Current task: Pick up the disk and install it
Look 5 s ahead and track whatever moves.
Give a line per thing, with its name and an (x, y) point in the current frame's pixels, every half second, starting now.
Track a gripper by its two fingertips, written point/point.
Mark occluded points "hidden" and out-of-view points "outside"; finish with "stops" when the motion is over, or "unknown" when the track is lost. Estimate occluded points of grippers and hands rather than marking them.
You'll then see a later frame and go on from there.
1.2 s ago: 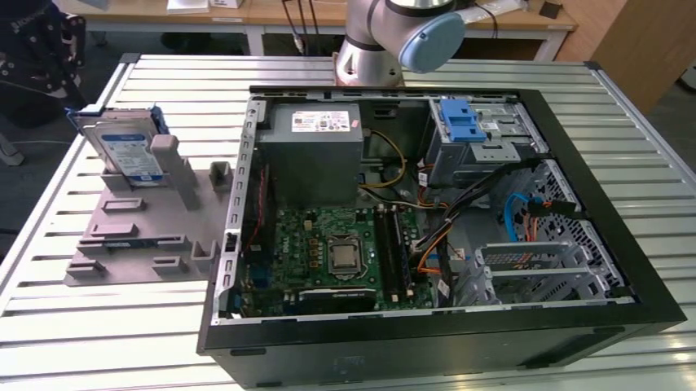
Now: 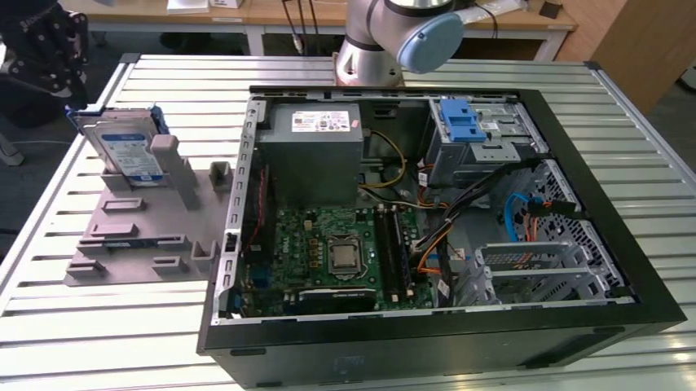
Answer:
gripper: (87, 109)/(86, 111) (91, 105)/(82, 117) (96, 101)/(81, 122) (100, 101)/(83, 125) (101, 103)/(86, 127) (103, 106)/(88, 130) (105, 109)/(90, 133) (107, 110)/(92, 133) (109, 113)/(94, 137) stops

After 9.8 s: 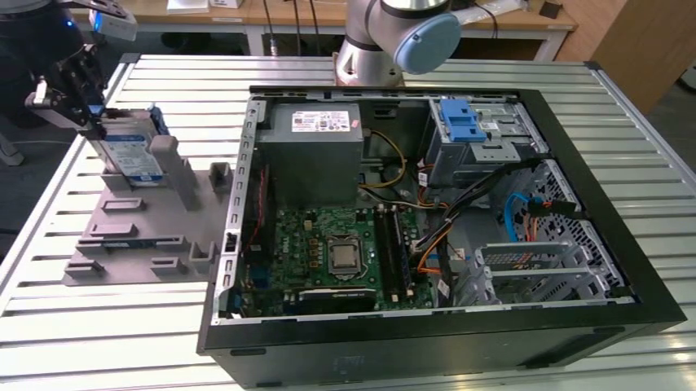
hard disk in blue caddy: (128, 147) (127, 143) (125, 140) (124, 137) (123, 134) (122, 132) (121, 130) (120, 128) (119, 127) stops
gripper: (109, 129)/(101, 144) (108, 129)/(101, 142) (106, 125)/(98, 137) (103, 120)/(95, 133) (100, 116)/(93, 129) (100, 114)/(93, 127) (99, 113)/(92, 126) (98, 110)/(90, 123) (96, 108)/(89, 121) stops

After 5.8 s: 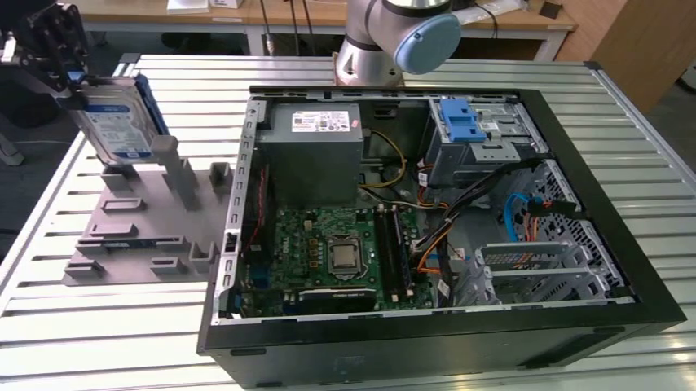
gripper: (91, 100)/(83, 113) (90, 99)/(82, 112) (89, 97)/(81, 110) (88, 95)/(80, 108) (87, 94)/(79, 107) (87, 93)/(78, 105) (86, 91)/(77, 104) stops

